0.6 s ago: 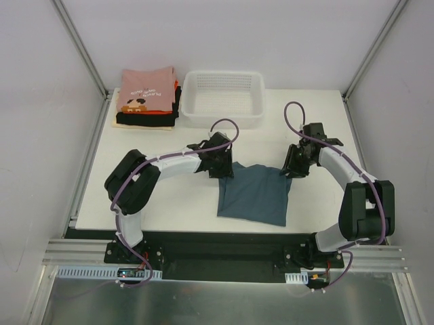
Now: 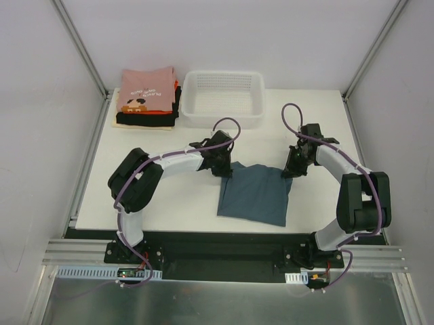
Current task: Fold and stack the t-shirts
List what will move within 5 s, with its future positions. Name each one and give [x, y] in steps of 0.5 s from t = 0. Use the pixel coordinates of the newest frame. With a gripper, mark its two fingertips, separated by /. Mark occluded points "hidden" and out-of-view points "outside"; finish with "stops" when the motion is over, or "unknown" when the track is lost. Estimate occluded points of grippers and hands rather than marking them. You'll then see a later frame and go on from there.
blue folded t-shirt: [254, 194] [254, 193] [255, 192] [256, 192] [256, 191] [256, 191] [256, 191] [257, 191] [254, 189] [212, 179] [156, 155]
robot's left gripper: [232, 176]/[232, 176] [230, 169]/[231, 169] [228, 169]/[229, 169] [216, 162]/[239, 164] [205, 169]/[228, 171] [211, 183]/[233, 186] [219, 184]/[240, 185] [227, 185]/[246, 187] [234, 183]/[235, 183] [186, 175]/[187, 176] [141, 148]/[142, 148]
robot's right gripper: [282, 176]/[284, 176] [286, 175]/[286, 175] [288, 179]/[288, 179] [287, 160]/[309, 167] [318, 161]/[342, 175] [311, 169]/[335, 180] [310, 171]/[334, 182] stops

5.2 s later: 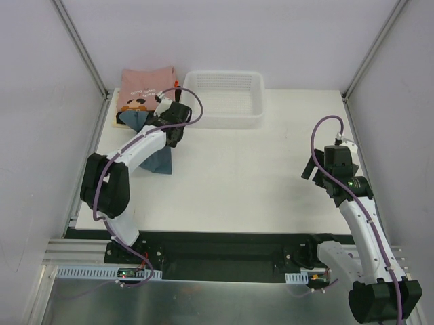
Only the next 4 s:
blue folded t-shirt: [149, 142] [146, 106] [159, 77] [163, 74] [157, 82] [152, 85] [149, 86] stops
robot's left gripper: [138, 133]/[139, 133] [139, 98]/[141, 99] [150, 63]/[151, 64] [158, 57]/[159, 58] [141, 72]/[142, 72] [132, 74]/[133, 74] [117, 80]/[138, 80] [121, 79]/[146, 76] [154, 148]/[178, 144]

